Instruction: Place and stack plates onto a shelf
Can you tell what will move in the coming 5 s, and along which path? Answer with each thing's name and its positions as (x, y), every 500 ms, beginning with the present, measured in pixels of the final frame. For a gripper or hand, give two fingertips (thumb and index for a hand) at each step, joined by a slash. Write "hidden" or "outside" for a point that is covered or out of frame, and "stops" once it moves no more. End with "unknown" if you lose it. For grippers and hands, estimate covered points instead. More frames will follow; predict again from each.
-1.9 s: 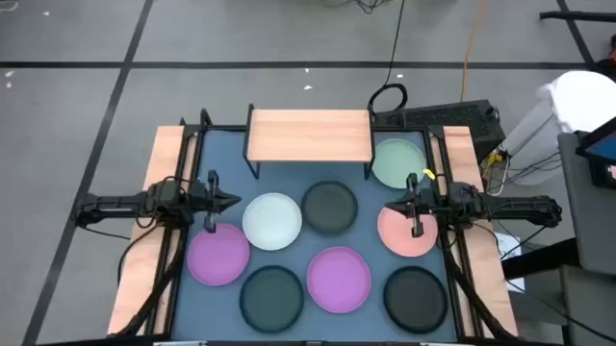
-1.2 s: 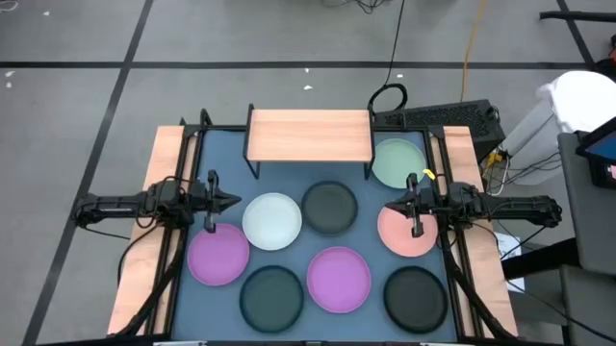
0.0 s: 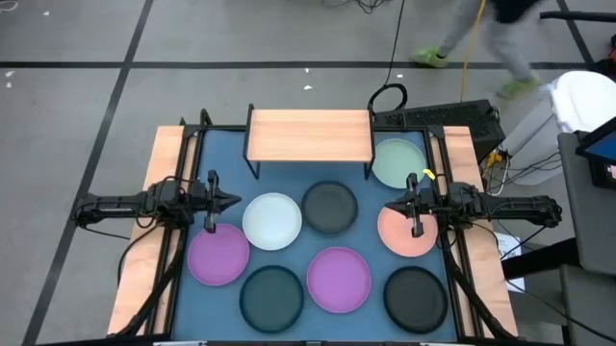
passerby's hand: outside outside outside outside outside outside outside outside outside (116, 19)/(124, 22) (63, 101)/(71, 104)
robot's right gripper: (384, 207)/(384, 207) (384, 207)/(384, 207) (384, 207)/(384, 207) (384, 207)/(384, 207) (384, 207)/(384, 207) (384, 207)/(384, 207) (384, 207)/(384, 207) (383, 201)/(383, 201) (383, 195)/(383, 195) (380, 184)/(380, 184) (385, 174)/(385, 174)

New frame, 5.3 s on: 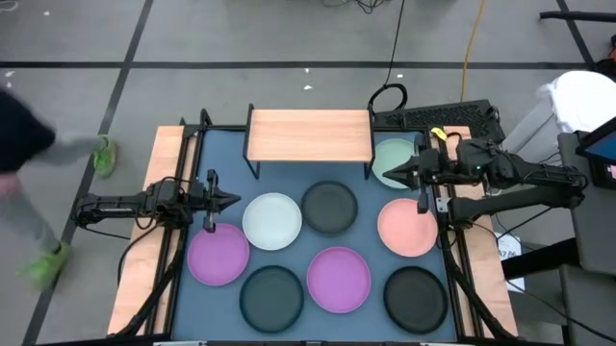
passerby's hand: (3, 192)/(12, 195) (10, 305)/(8, 319) outside outside outside outside outside outside outside outside outside
robot's left gripper: (241, 199)/(241, 199) (241, 199)/(241, 199) (232, 188)/(232, 188) (232, 178)/(232, 178) (255, 205)/(255, 205) (273, 224)/(273, 224) (276, 227)/(276, 227) stops
robot's right gripper: (382, 175)/(382, 175) (375, 187)/(375, 187) (366, 198)/(366, 198) (363, 202)/(363, 202) (365, 211)/(365, 211) (362, 220)/(362, 220) (356, 235)/(355, 232) (353, 238)/(350, 228) (355, 237)/(351, 227) (356, 234)/(351, 222) (354, 231)/(349, 220)

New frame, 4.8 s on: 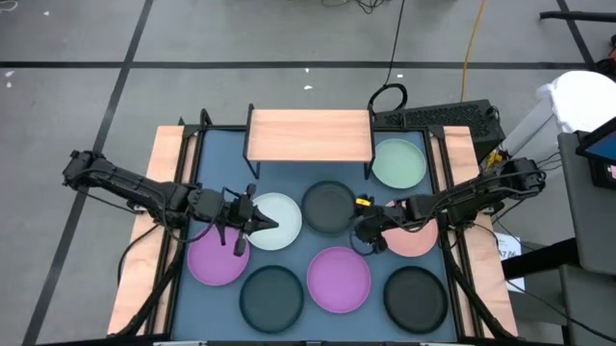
dark gray plate: (329, 208) (333, 205) (336, 202) (336, 204) (334, 204) (334, 201) (327, 205) (326, 194) (328, 156) (336, 127) (333, 129)
robot's right gripper: (352, 233)/(347, 220) (351, 230)/(347, 222) (348, 226)/(348, 225) (348, 229)/(348, 229) (347, 229)/(347, 229) (347, 227)/(347, 227) (340, 233)/(340, 233) (338, 222)/(338, 222) (334, 188)/(334, 187) (335, 156)/(335, 156) (329, 159)/(329, 159)

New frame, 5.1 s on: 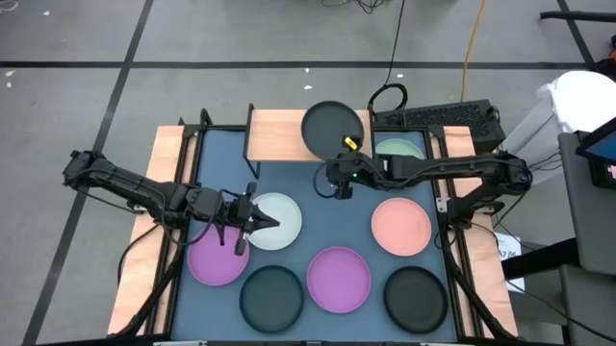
robot's left gripper: (279, 224)/(279, 224) (280, 224)/(279, 224) (280, 224)/(279, 224) (280, 224)/(279, 224) (280, 224)/(279, 224) (279, 224)/(279, 224) (279, 228)/(279, 228) (284, 240)/(284, 244) (278, 244)/(278, 254) (266, 243)/(266, 253) (262, 243)/(261, 252)
robot's right gripper: (329, 160)/(329, 160) (334, 158)/(334, 158) (335, 160)/(335, 160) (336, 160)/(337, 160) (337, 159)/(337, 159) (335, 164)/(336, 156) (338, 196)/(339, 185) (352, 227)/(350, 215) stops

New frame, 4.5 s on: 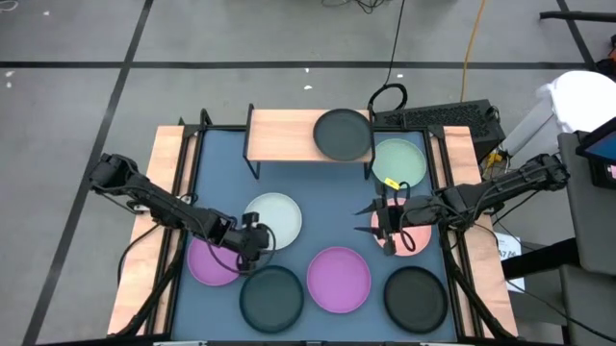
white plate: (271, 221) (271, 220) (270, 220) (272, 219) (284, 218) (296, 215) (301, 197) (300, 163) (299, 141) (288, 131) (285, 131)
robot's left gripper: (266, 243)/(266, 253) (262, 243)/(261, 252) (262, 245)/(261, 251) (265, 246)/(265, 247) (274, 244)/(274, 245) (286, 244)/(285, 244) (290, 234)/(290, 234) (292, 195)/(292, 196) (295, 169)/(295, 170) (291, 159)/(292, 160) (292, 158)/(292, 159)

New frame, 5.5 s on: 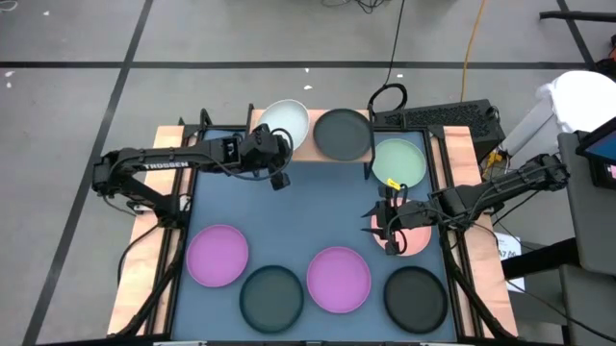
robot's left gripper: (290, 153)/(291, 154) (288, 156)/(288, 157) (288, 154)/(289, 156) (292, 156)/(293, 159) (291, 156)/(292, 158) (293, 195)/(294, 198) (284, 240)/(284, 243) (284, 245)/(283, 248) (284, 244)/(284, 247) (283, 246)/(283, 248) (279, 256)/(278, 259)
robot's right gripper: (361, 228)/(360, 217) (361, 230)/(360, 219) (361, 230)/(360, 219) (361, 230)/(360, 219) (361, 231)/(360, 220) (361, 229)/(361, 218) (372, 242)/(373, 232) (384, 252)/(386, 242) (385, 251)/(386, 241) (384, 252)/(386, 242) (381, 240)/(382, 233)

